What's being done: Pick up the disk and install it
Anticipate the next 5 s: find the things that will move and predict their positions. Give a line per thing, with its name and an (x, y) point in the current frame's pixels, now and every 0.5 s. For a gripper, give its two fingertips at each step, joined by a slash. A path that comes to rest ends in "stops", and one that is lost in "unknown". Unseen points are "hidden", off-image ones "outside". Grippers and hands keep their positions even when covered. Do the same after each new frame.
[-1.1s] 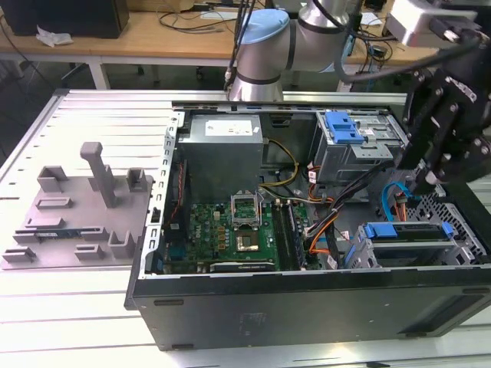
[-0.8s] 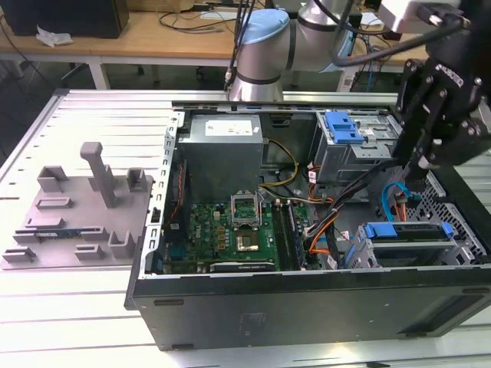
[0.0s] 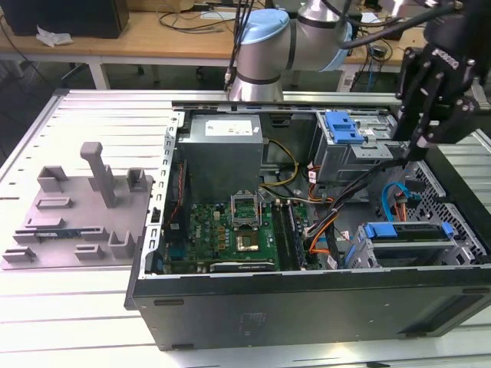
gripper: (407, 138)/(419, 156) (426, 138)/(440, 156) (433, 143)/(448, 160) (439, 144)/(452, 161) (443, 147)/(456, 164) (444, 155)/(457, 170) (440, 159)/(451, 175) (435, 162)/(443, 173) (426, 154)/(434, 164) (427, 157)/(435, 165) (422, 164)/(430, 172)

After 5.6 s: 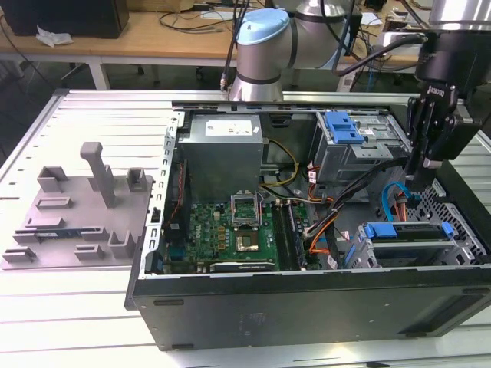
black SATA power connector with orange wires: (415, 186) (415, 186) (415, 186) (415, 186) (414, 186) (412, 186) (411, 186) (411, 186) (414, 187) (417, 190) (420, 195)
gripper: (417, 174)/(424, 182) (414, 176)/(422, 184) (413, 177)/(421, 184) (413, 176)/(420, 182) (411, 175)/(418, 181) (411, 178)/(415, 182) (412, 179)/(414, 181) (412, 179)/(414, 181) (415, 177)/(417, 179) (421, 185)/(423, 187) (424, 189)/(426, 191)

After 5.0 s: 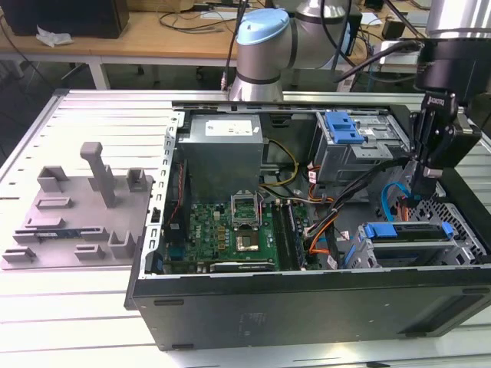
black SATA power connector with orange wires: (420, 195) (424, 198) (427, 201) (428, 205) (429, 211) (428, 212) (427, 212) (427, 213) (427, 213) (425, 211) (424, 210)
gripper: (424, 189)/(426, 191) (429, 192)/(431, 194) (429, 196)/(432, 198) (431, 199)/(433, 202) (433, 205)/(435, 207) (431, 206)/(434, 209) (430, 204)/(432, 207) (430, 206)/(432, 210) (425, 204)/(427, 208) stops

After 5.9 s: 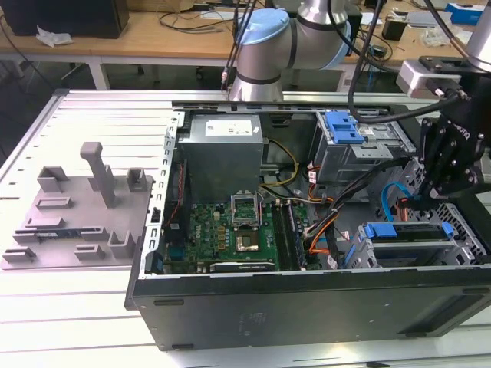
black SATA power connector with orange wires: (422, 207) (427, 216) (429, 219) stops
gripper: (427, 199)/(429, 203) (432, 206)/(435, 210) (435, 210)/(437, 214) (435, 210)/(437, 214) (434, 210)/(437, 214) stops

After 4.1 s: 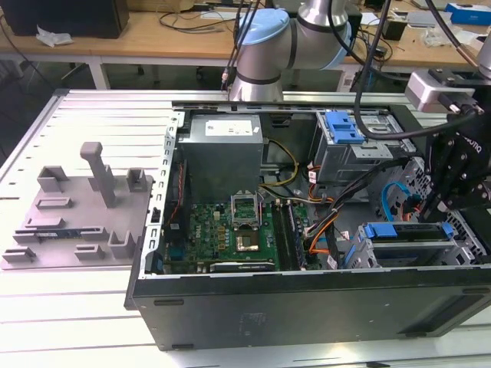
gripper: (433, 212)/(435, 216) (432, 212)/(435, 216) (432, 213)/(434, 217) (432, 214)/(434, 218) (431, 215)/(434, 219) (431, 216)/(433, 220) (430, 217)/(432, 221) (429, 218)/(432, 222) (428, 219)/(431, 223) (428, 220)/(430, 224) (432, 210)/(438, 218)

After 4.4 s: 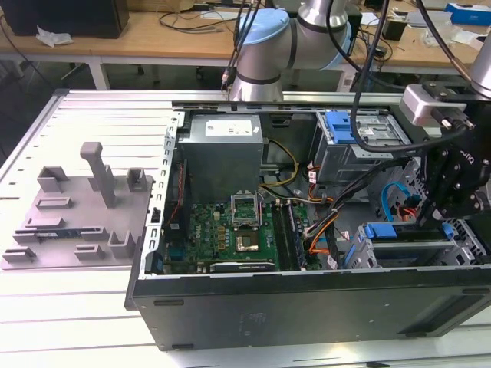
gripper: (428, 220)/(430, 224) (431, 212)/(436, 220) (441, 198)/(447, 207) (450, 186)/(457, 195) (451, 186)/(457, 194) (451, 186)/(457, 194) (451, 186)/(457, 194) (449, 183)/(456, 192) (445, 179)/(452, 186) (441, 178)/(452, 189) (436, 181)/(445, 191)

